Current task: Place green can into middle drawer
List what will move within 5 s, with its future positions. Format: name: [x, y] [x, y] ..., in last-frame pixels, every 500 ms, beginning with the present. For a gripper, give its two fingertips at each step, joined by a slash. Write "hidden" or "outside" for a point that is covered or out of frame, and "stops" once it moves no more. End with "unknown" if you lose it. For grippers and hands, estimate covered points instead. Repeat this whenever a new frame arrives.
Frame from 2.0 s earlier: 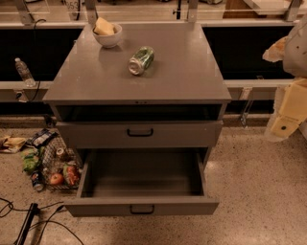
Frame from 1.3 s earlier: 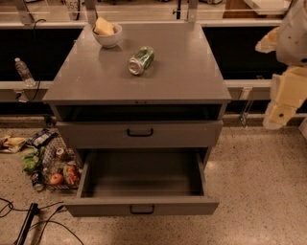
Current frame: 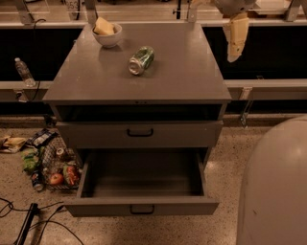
robot gripper with yellow fingers: [190, 7]/[232, 61] [178, 6]/[221, 60] [153, 3]/[205, 56] [137, 11]/[195, 56] [125, 13]/[183, 56] [122, 9]/[177, 50] [118, 11]/[171, 44] [115, 25]/[169, 50] [116, 37]/[166, 55] [118, 48]/[160, 61] [120, 60]/[149, 65]

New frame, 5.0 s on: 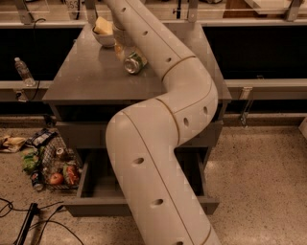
green soda can: [137, 60] [133, 61] [140, 59] [152, 57] [164, 55] [161, 56] [156, 59] [143, 82] [133, 117] [140, 158] [150, 183]
robot gripper with yellow fingers: [120, 60]/[149, 65] [120, 63]/[145, 68] [127, 62]/[151, 69] [137, 58]/[162, 70] [147, 55]/[173, 70] [145, 56]/[170, 72] [137, 58]/[164, 75] [122, 79]/[152, 98] [111, 113]/[142, 134] [122, 150]/[144, 175] [135, 174]/[153, 199]

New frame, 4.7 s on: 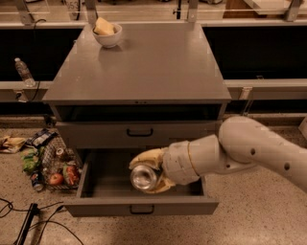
green soda can: [146, 176] [153, 186] [152, 189] [148, 186] [143, 184] [145, 185] [147, 183] [149, 181] [149, 181] [148, 179] [138, 183]
robot gripper with yellow fingers: [130, 167]/[148, 192] [138, 178]/[155, 202] [138, 181]/[155, 203] [134, 181]/[152, 200] [131, 180]/[148, 196] [133, 181]/[151, 196] [136, 179]/[154, 192] [137, 178]/[155, 190] [136, 179]/[157, 192] [134, 178]/[161, 195] [131, 170]/[171, 197]

